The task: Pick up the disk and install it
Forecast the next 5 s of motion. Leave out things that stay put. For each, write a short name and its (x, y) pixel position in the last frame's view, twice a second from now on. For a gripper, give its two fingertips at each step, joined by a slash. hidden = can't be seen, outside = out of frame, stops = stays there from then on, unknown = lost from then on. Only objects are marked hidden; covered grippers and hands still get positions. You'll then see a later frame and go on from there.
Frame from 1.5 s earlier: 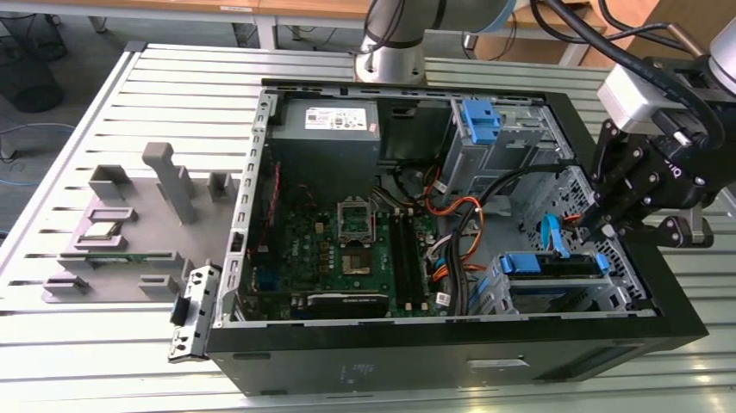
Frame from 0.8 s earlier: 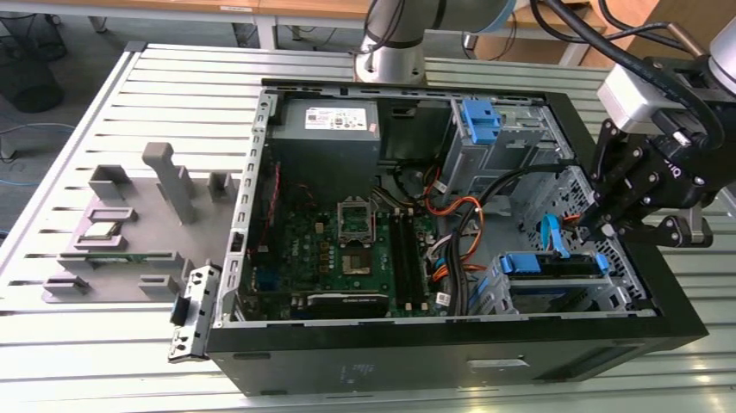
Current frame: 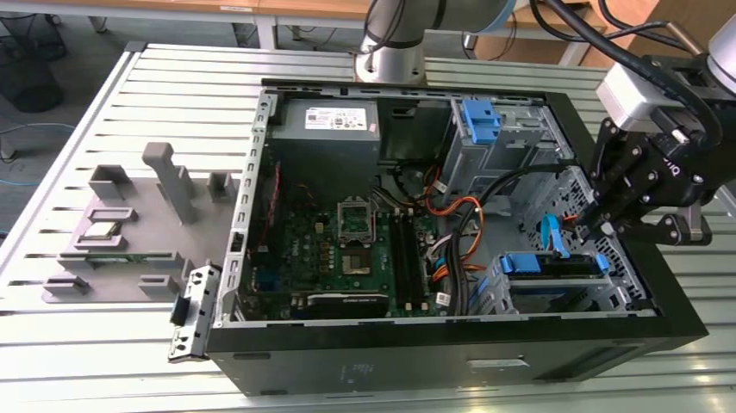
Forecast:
gripper: (589, 223)/(595, 235) (588, 221)/(594, 233) (590, 221)/(595, 233) (592, 221)/(598, 232) (593, 219)/(599, 231) (593, 216)/(598, 228) (593, 214)/(599, 225) (595, 212)/(601, 223) (597, 210)/(603, 221) stops

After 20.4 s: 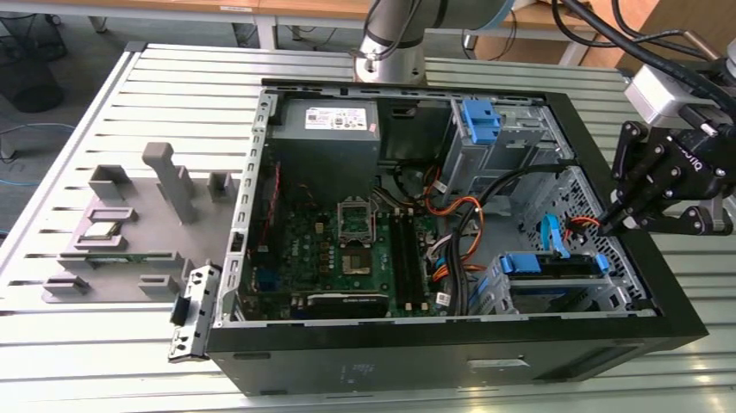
gripper: (614, 223)/(617, 229) (620, 217)/(624, 223) (620, 216)/(624, 222) (612, 218)/(615, 224) (606, 222)/(609, 228) (606, 227)/(609, 233) (605, 232)/(608, 238) (603, 234)/(606, 241) stops

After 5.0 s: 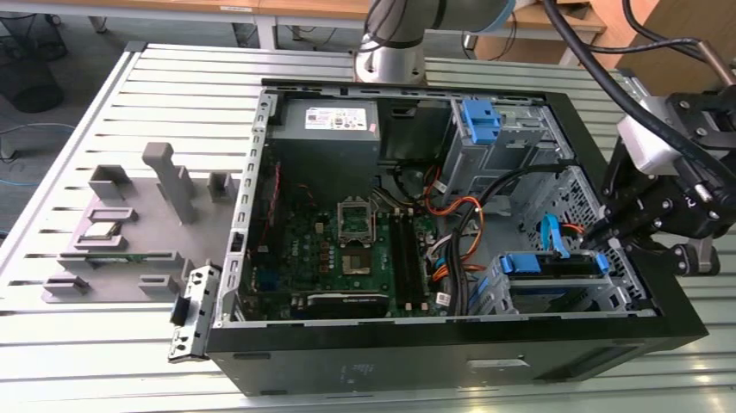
gripper: (598, 237)/(601, 243) (595, 239)/(598, 246) (591, 241)/(594, 248) (590, 242)/(592, 249) (588, 244)/(591, 251) (588, 244)/(590, 251) (586, 244)/(589, 251) stops

